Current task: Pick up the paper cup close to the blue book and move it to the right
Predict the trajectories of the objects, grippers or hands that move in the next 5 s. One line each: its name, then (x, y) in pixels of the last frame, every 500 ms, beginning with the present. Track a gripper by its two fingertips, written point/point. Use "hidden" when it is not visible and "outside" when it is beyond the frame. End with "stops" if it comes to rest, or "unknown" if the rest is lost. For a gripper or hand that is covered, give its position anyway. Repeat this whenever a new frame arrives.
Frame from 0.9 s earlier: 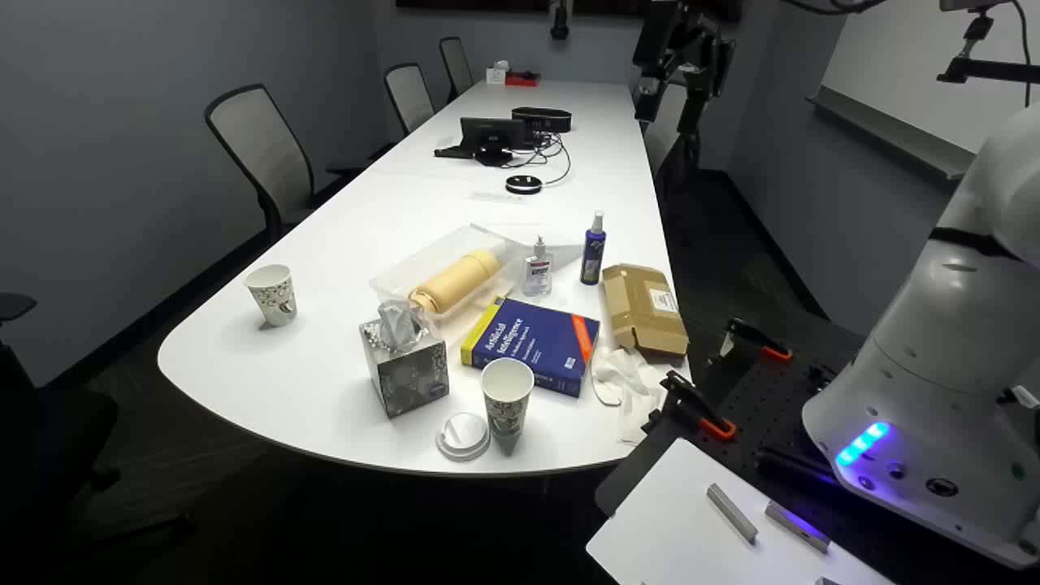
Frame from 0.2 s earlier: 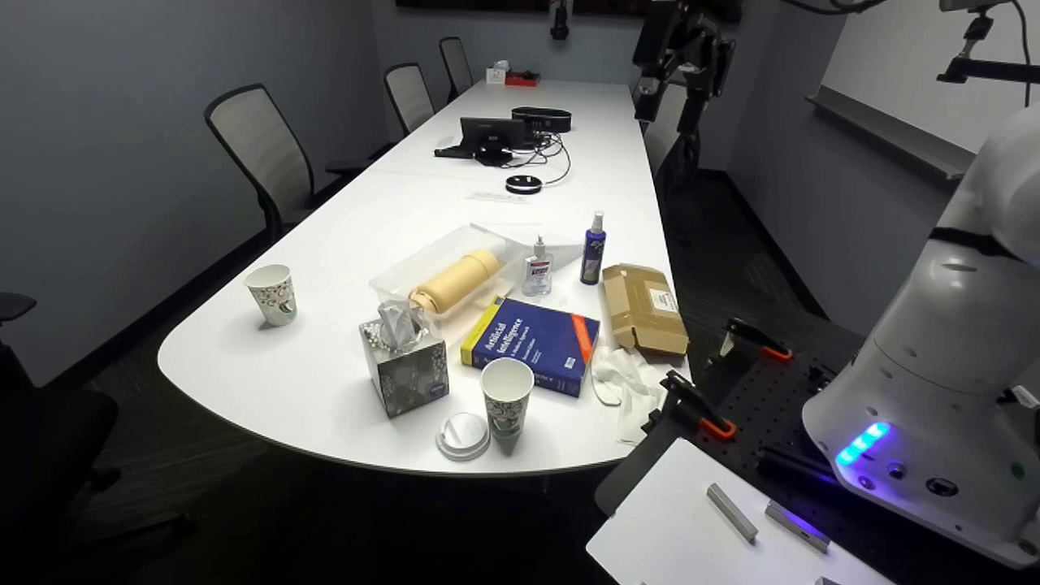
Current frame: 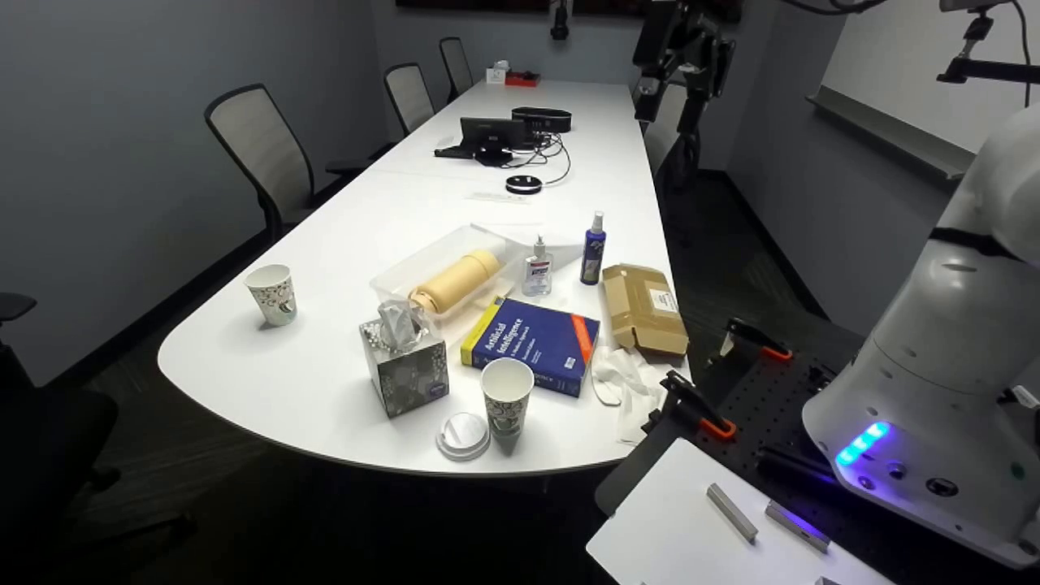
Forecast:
patterned paper cup: (507, 398) (507, 398) (507, 398) (507, 398) (507, 398) (507, 398) (507, 399) (509, 399) (512, 363) (526, 319) (579, 240)
gripper: (682, 133)/(645, 121) (668, 148)/(629, 142) (596, 231)/(552, 246) (546, 305)/(501, 326) (512, 367)/(472, 400) (501, 390)/(464, 424) (502, 404)/(468, 435) (497, 417)/(484, 429) (495, 392)/(494, 393) (508, 321)/(507, 322) (565, 235)/(564, 235)

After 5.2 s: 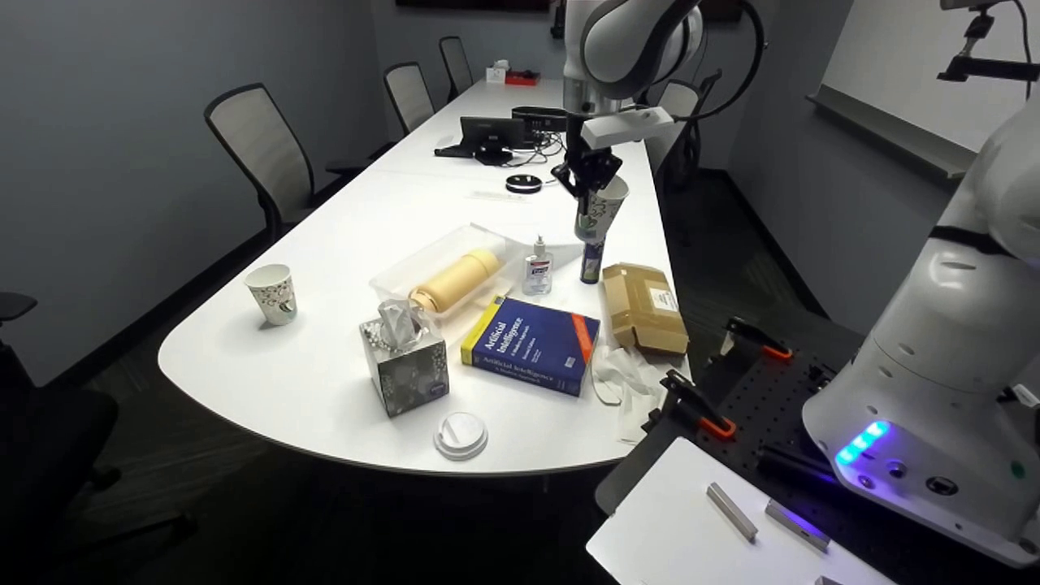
patterned paper cup: (600, 208) (616, 194) (632, 182) (637, 192) (642, 205) (640, 225) (634, 237) (631, 244) stops
gripper: (584, 213)/(583, 214) (616, 187)/(615, 187) (617, 186)/(616, 186) (628, 182)/(627, 182) (630, 200)/(628, 200) (627, 226)/(626, 226) (623, 236)/(622, 236) (619, 242)/(619, 242) (624, 240)/(609, 238) (630, 217)/(597, 212) (610, 185)/(574, 186)

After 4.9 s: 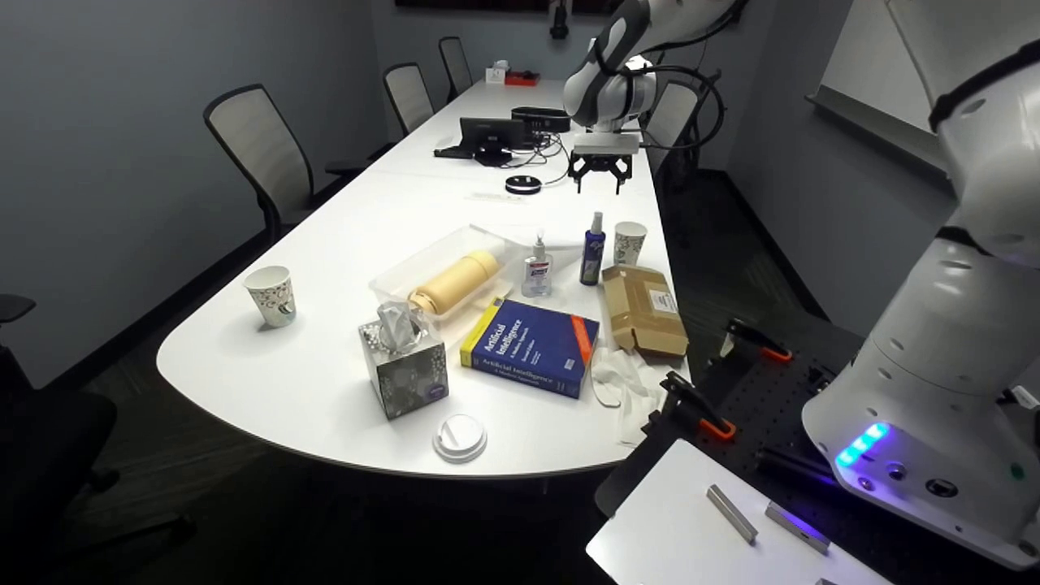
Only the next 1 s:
gripper: (617, 191)/(582, 190) (594, 178)/(556, 183) (587, 177)/(549, 189)

